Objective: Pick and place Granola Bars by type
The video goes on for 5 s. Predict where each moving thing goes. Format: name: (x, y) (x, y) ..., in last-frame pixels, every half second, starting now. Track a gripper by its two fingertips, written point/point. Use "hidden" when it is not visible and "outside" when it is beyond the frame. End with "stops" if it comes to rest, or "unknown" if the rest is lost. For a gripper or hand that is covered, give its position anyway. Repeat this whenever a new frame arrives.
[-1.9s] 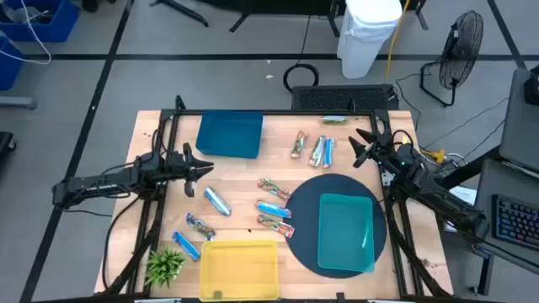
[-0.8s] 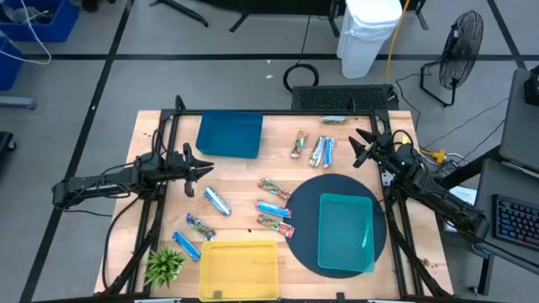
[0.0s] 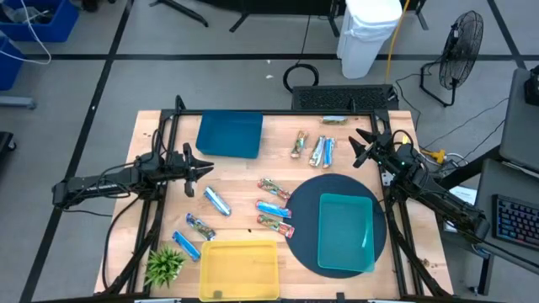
robot's right gripper: (349, 138)/(357, 132) (349, 138)/(357, 132) (349, 138)/(357, 132) (349, 138)/(357, 132) (349, 138)/(357, 132) (349, 138)/(357, 132) (349, 138)/(357, 132) (349, 138)/(357, 132) (349, 138)/(357, 132) (353, 133)/(360, 126) (360, 126)/(369, 122)

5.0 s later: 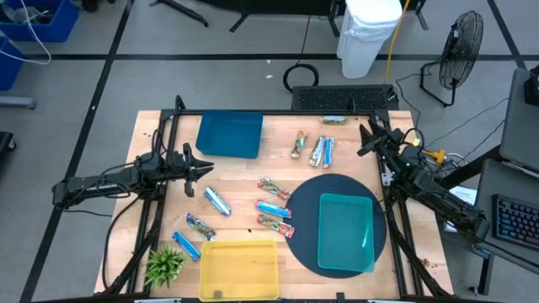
green and silver granola bar: (334, 120) (334, 120) (334, 120) (334, 120) (334, 120) (334, 120) (334, 120) (333, 119) (329, 122) (323, 131) (320, 148)
robot's right gripper: (360, 126)/(369, 122) (361, 127)/(370, 124) (352, 132)/(357, 129) (353, 105)/(353, 105) (345, 111)/(345, 111) (346, 115)/(347, 114) (345, 120)/(352, 113) (341, 120)/(346, 113) (344, 119)/(345, 118) (336, 118)/(336, 118) (334, 137)/(334, 137)

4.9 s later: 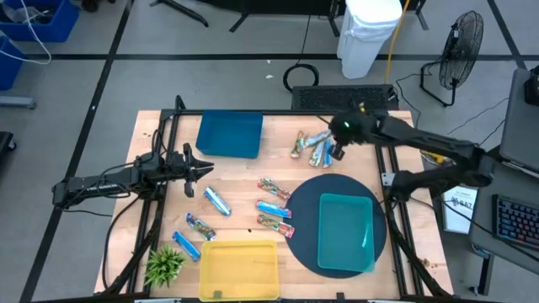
green and silver granola bar: (318, 138) (329, 189) (337, 229) (335, 224) (335, 225) (336, 230) stops
robot's right gripper: (333, 130)/(333, 130) (341, 189)/(341, 189) (350, 222)/(350, 222) (347, 218)/(347, 218) (347, 219)/(347, 218) (348, 229)/(350, 225) (323, 221)/(322, 215) (312, 168)/(314, 160) (323, 153)/(332, 148) (321, 155)/(329, 151) (322, 154)/(327, 151)

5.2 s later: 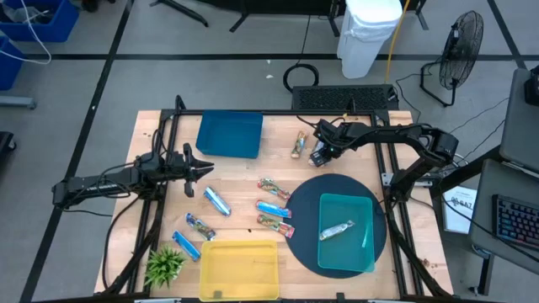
blue granola bar: (328, 152) (326, 152) (324, 153) (328, 171) (335, 204) (335, 204) (335, 204) (335, 221) (334, 230) (331, 215) (331, 215)
robot's right gripper: (323, 154)/(326, 152) (324, 154)/(325, 154) (324, 153)/(324, 153) (331, 176)/(331, 176) (340, 207)/(340, 207) (340, 208)/(340, 208) (340, 208)/(340, 208) (341, 222)/(341, 222) (337, 236)/(337, 236) (334, 220)/(334, 220) (334, 220)/(334, 220)

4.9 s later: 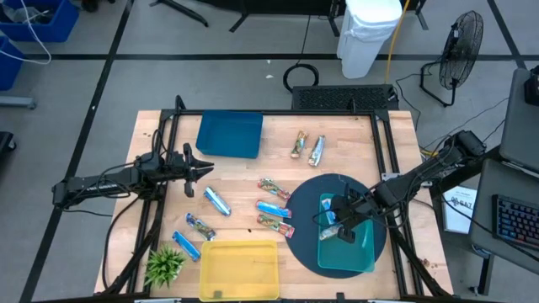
silver granola bar: (317, 151) (317, 151) (317, 151) (317, 151) (317, 151) (317, 151) (317, 153) (319, 159) (329, 179) (339, 200) (347, 212)
robot's right gripper: (334, 220)/(334, 220) (334, 221)/(334, 219) (316, 222)/(314, 215) (309, 151)/(312, 144) (320, 136)/(328, 131) (318, 142)/(325, 138) (316, 145)/(320, 143) (312, 148)/(312, 148) (305, 160)/(305, 160) (330, 208)/(330, 208) (346, 206)/(346, 206)

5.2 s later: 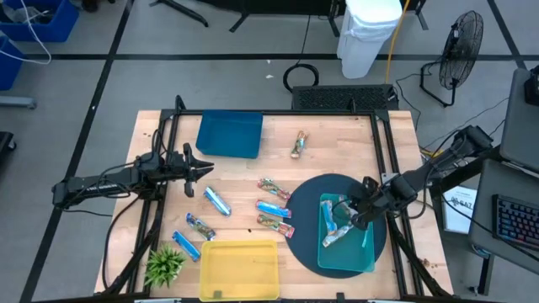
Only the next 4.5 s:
silver granola bar: (350, 211) (352, 216) (350, 219) (350, 219) stops
robot's right gripper: (349, 206)/(349, 206) (350, 210)/(350, 210) (348, 211)/(348, 211) (348, 211)/(348, 211) (347, 213)/(348, 210) (338, 216)/(339, 211) (325, 217)/(325, 212) (320, 223)/(320, 223) (316, 223)/(316, 223) (320, 212)/(320, 212)

